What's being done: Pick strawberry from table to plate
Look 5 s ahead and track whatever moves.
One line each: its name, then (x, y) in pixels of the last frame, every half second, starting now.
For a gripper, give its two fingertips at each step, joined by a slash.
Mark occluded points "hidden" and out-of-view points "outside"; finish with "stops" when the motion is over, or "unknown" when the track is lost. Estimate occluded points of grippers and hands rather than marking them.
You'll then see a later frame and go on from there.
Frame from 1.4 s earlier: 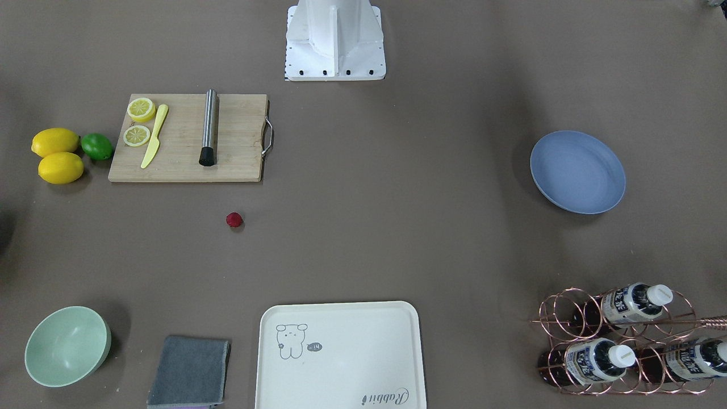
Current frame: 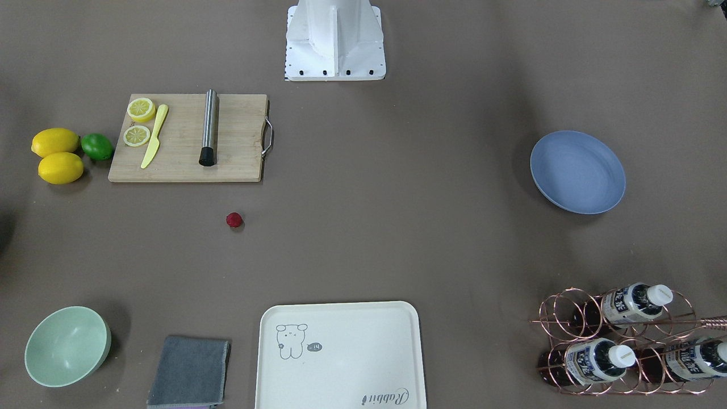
blue plate: (578, 172) (578, 172) (578, 172) (578, 172) (578, 172) (578, 172) (578, 172) (575, 170) (549, 171) (492, 174) (435, 178)
robot's left gripper: outside outside outside outside outside (695, 168)/(660, 160) (635, 177)/(605, 169) (628, 178)/(609, 173) (604, 171)/(603, 171) (582, 168)/(581, 168) (501, 173)/(500, 173)
robot's right gripper: outside outside outside outside outside outside outside outside (2, 180)/outside (34, 188)/outside (116, 201)/(73, 204)

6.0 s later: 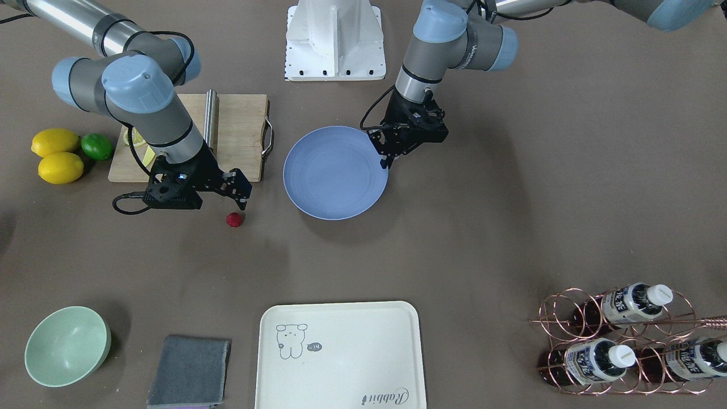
blue plate: (335, 173) (339, 178) (343, 184) stops
red strawberry: (234, 219) (234, 219) (234, 219) (234, 219) (235, 218) (247, 212) (294, 194) (327, 191) (352, 190) stops
robot's left gripper: (386, 166)/(385, 166) (388, 176)/(387, 176) (389, 178)/(386, 178) (400, 175)/(370, 174) (409, 178)/(374, 177) (446, 192)/(407, 190) (511, 205)/(472, 202) (587, 195)/(548, 188) (607, 189)/(568, 183) (609, 188)/(570, 183) (620, 187)/(581, 181)
robot's right gripper: (240, 207)/(200, 206) (252, 217)/(212, 215) (253, 222)/(213, 219) (251, 220)/(216, 218) (240, 223)/(226, 222) (251, 216)/(237, 215) (304, 194)/(289, 194) (347, 180)/(333, 181) (355, 193)/(341, 194) (366, 184)/(333, 186) (323, 176)/(278, 176)

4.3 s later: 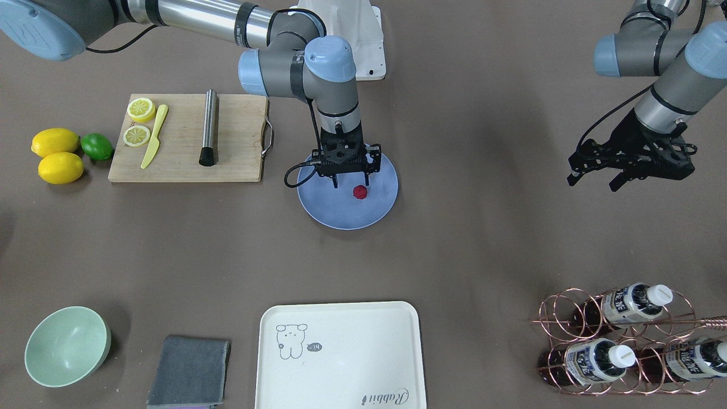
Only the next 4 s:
robot's left gripper: (609, 188)/(570, 183) (611, 188)/(572, 182) (680, 184)/(636, 177) outside outside outside outside stops
robot's right gripper: (365, 186)/(337, 188) (351, 180)/(309, 180) (183, 176)/(128, 177) outside outside stops

